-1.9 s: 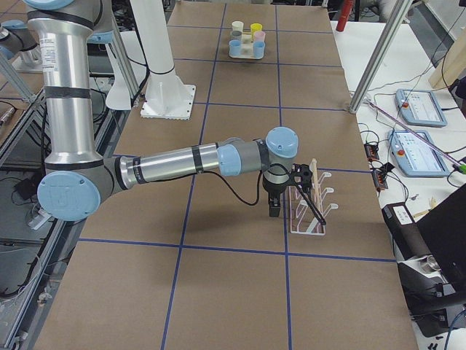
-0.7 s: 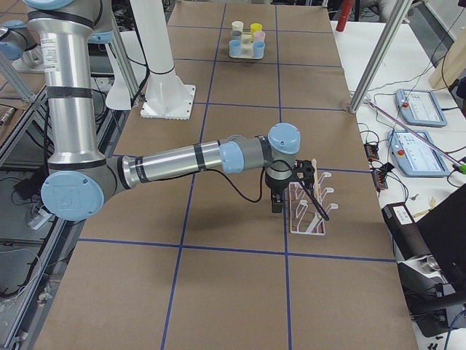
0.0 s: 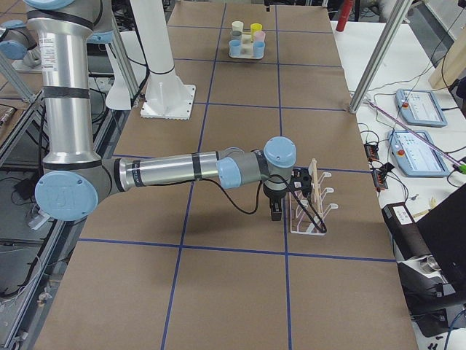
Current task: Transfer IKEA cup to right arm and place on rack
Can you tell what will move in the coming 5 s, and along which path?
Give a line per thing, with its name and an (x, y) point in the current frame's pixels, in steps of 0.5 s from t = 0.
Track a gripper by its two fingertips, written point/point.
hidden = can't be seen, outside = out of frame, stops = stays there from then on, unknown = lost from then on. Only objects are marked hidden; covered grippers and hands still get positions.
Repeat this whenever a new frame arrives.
yellow cup: (256, 30) (256, 30) (256, 30) (256, 30) (256, 30) (257, 25) (260, 18) (271, 10) (275, 14) (276, 23) (277, 32)
robot's left gripper: (271, 6)/(268, 12) (267, 16)/(263, 21) (262, 19)/(258, 25) (259, 22)/(255, 28) (257, 25)/(254, 29) (256, 26)/(256, 26) (262, 12)/(261, 12) (272, 4)/(272, 4) (275, 9)/(275, 9) (275, 27)/(275, 27) (274, 36)/(274, 36)
robot's right gripper: (272, 194)/(274, 217) (273, 193)/(276, 216) (273, 191)/(277, 214) (273, 190)/(277, 213) (273, 190)/(277, 213) (273, 190)/(277, 212) (274, 188)/(277, 210) (272, 168)/(275, 191) (276, 143)/(278, 166) (285, 119)/(283, 141) (287, 100)/(283, 121)

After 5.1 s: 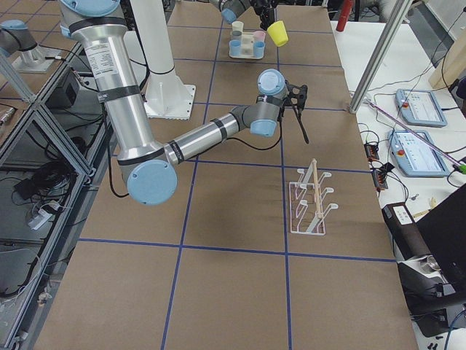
yellow cup: (277, 34) (275, 29) (269, 31) (263, 33) (261, 36) (260, 38) (260, 40) stops
robot's left gripper: (274, 36)/(274, 35) (272, 33)/(273, 33) (267, 35)/(268, 34) (260, 38)/(260, 38) (258, 40)/(258, 40) (257, 43)/(257, 43) (258, 46)/(258, 45) stops
robot's right gripper: (285, 94)/(282, 115) (272, 64)/(267, 84) (266, 45)/(261, 64) (267, 41)/(261, 59) (265, 39)/(259, 57) (265, 39)/(259, 56) (265, 37)/(259, 54) (265, 37)/(259, 54) (266, 37)/(260, 54) stops

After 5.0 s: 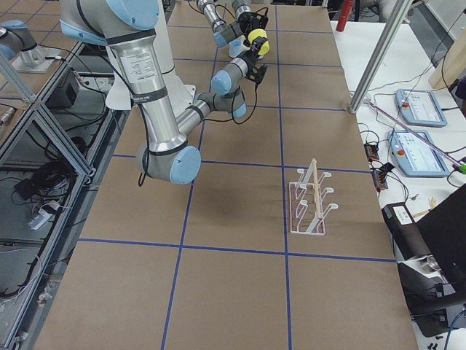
yellow cup: (258, 42) (259, 49) (266, 66) (278, 90) (287, 113) (285, 129) (285, 142) (286, 152) (287, 162) (292, 163) (298, 161)
robot's left gripper: (255, 48)/(257, 43) (254, 52)/(260, 37) (256, 53)/(261, 38) (260, 52)/(265, 37) (266, 53)/(269, 40) (279, 54)/(279, 45) (290, 50)/(289, 49) (293, 38)/(290, 42) (294, 23)/(289, 30) (293, 17)/(287, 25) (291, 16)/(286, 24)
robot's right gripper: (266, 39)/(262, 51) (265, 41)/(261, 53) (271, 68)/(269, 82) (285, 87)/(284, 102) (293, 105)/(292, 120) (292, 121)/(293, 137) (290, 136)/(292, 152) (291, 147)/(294, 163) (293, 154)/(296, 169) (293, 155)/(297, 169) (302, 151)/(307, 166)

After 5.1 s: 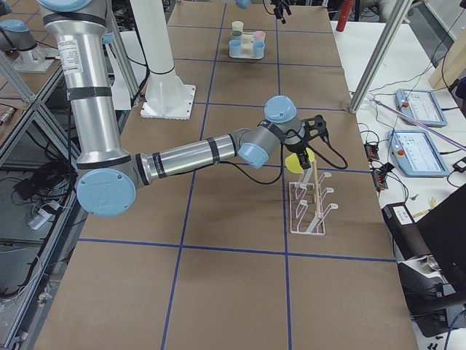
yellow cup: (299, 160) (300, 163) (301, 165) (301, 168) (300, 174) (298, 178) stops
robot's left gripper: (290, 16)/(285, 24) (289, 15)/(283, 23) (289, 14)/(283, 22) (289, 14)/(283, 22) (289, 15)/(283, 23) (289, 15)/(283, 23) (288, 14)/(282, 22) (281, 13)/(274, 21) (268, 14)/(262, 21) (256, 10)/(249, 16) (245, 11)/(240, 16)
robot's right gripper: (303, 151)/(308, 166) (306, 152)/(311, 166) (307, 155)/(311, 169) (306, 160)/(310, 173) (305, 163)/(309, 177) (304, 161)/(309, 178) (303, 153)/(309, 172) (300, 138)/(303, 157) (289, 131)/(291, 150) (279, 133)/(282, 152) (275, 134)/(279, 153)

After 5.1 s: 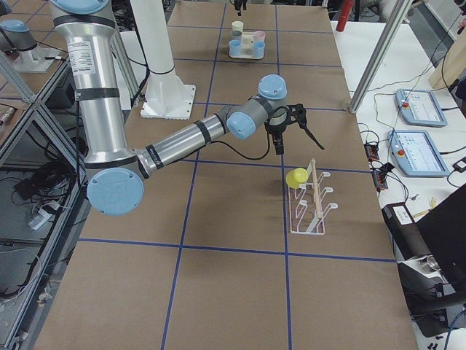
white cup: (237, 28) (237, 28) (237, 28) (238, 27) (240, 25) (241, 23) (254, 16) (269, 11) (280, 17) (287, 22) (285, 24)
robot's left gripper: (245, 11)/(240, 16) (244, 15)/(239, 20) (241, 20)/(237, 25) (239, 23)/(235, 27) (237, 26)/(237, 27) (241, 23)/(241, 23) (254, 11)/(254, 11) (273, 7)/(273, 7) (285, 13)/(285, 13) (286, 23)/(286, 23) (284, 30)/(284, 30)
robot's right gripper: (275, 134)/(279, 153) (274, 134)/(278, 154) (274, 134)/(278, 153) (274, 134)/(278, 153) (274, 134)/(278, 153) (275, 133)/(278, 152) (275, 132)/(279, 151) (277, 123)/(279, 142) (279, 111)/(279, 131) (283, 98)/(281, 119) (282, 84)/(277, 106)

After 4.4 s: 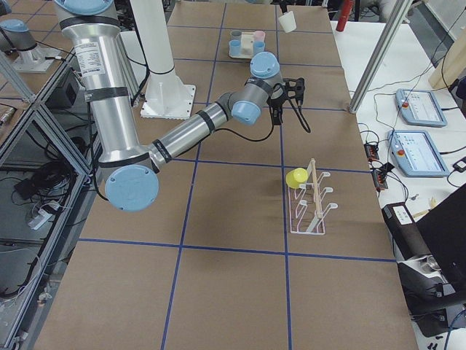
white cup: (288, 22) (285, 24) (283, 25) (280, 27) (278, 25) (277, 26) (276, 26) (275, 29) (274, 31) stops
robot's left gripper: (287, 21)/(287, 21) (284, 29)/(284, 29) (282, 34)/(282, 34) (278, 32)/(278, 32) (275, 32)/(276, 32) (275, 32)/(276, 32) (275, 34)/(275, 33) (272, 38)/(272, 38) stops
robot's right gripper: (282, 101)/(280, 122) (282, 88)/(278, 109) (280, 75)/(274, 97) (283, 59)/(275, 81) (288, 46)/(277, 67) (282, 36)/(271, 55) (279, 34)/(268, 52) stops

